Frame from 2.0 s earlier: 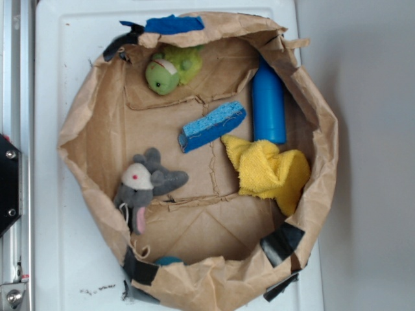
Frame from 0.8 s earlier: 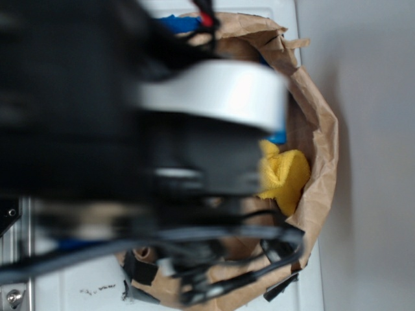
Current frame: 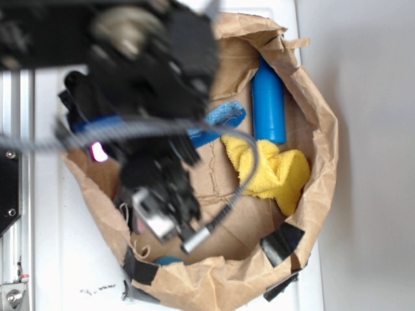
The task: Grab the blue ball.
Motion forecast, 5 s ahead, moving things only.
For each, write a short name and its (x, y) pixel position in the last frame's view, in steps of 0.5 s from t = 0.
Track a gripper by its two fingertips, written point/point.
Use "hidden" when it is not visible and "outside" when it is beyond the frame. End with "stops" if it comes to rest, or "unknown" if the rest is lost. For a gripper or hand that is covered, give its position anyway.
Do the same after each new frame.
robot's right gripper: (112, 142)/(168, 202) (126, 134)/(179, 183) (155, 171)/(207, 216) (176, 178)/(226, 225) (177, 178)/(226, 225) (185, 181)/(242, 215) (161, 190)/(219, 224) (152, 210)/(207, 241) (148, 225)/(202, 254) (139, 232)/(192, 262) (136, 247)/(192, 276)

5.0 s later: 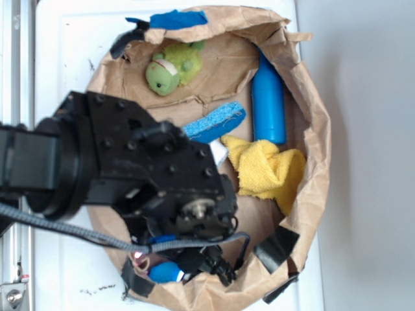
blue ball: (165, 276) (168, 275) (170, 277) (178, 273) (205, 256) (239, 254) hidden (223, 268) (231, 262) (232, 268) (239, 265)
gray plush animal: hidden (147, 187) (147, 187) (145, 184) (147, 176) (146, 175) (145, 178) (149, 176) (154, 178) (155, 184) (152, 182)
robot's right gripper: (136, 247)/(192, 276) (143, 255)/(198, 282) (134, 269)/(188, 298) (143, 265)/(198, 294) (162, 242)/(222, 265) (159, 253)/(218, 276) (175, 253)/(231, 279) (183, 249)/(239, 275) (196, 257)/(253, 281) (202, 271)/(255, 293) (229, 275)/(258, 286)

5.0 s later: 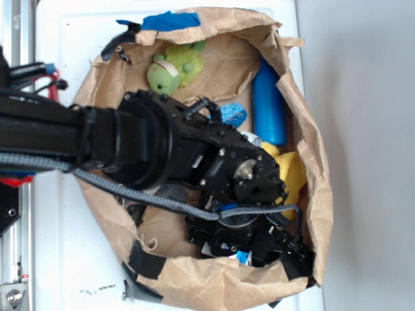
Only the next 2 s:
blue ball: (239, 265) (242, 259) (245, 228) (228, 171) (210, 128)
robot's right gripper: (229, 275)/(258, 286) (234, 273)/(256, 282) (246, 235)/(269, 247) (230, 167)/(253, 186) (223, 117)/(246, 141)

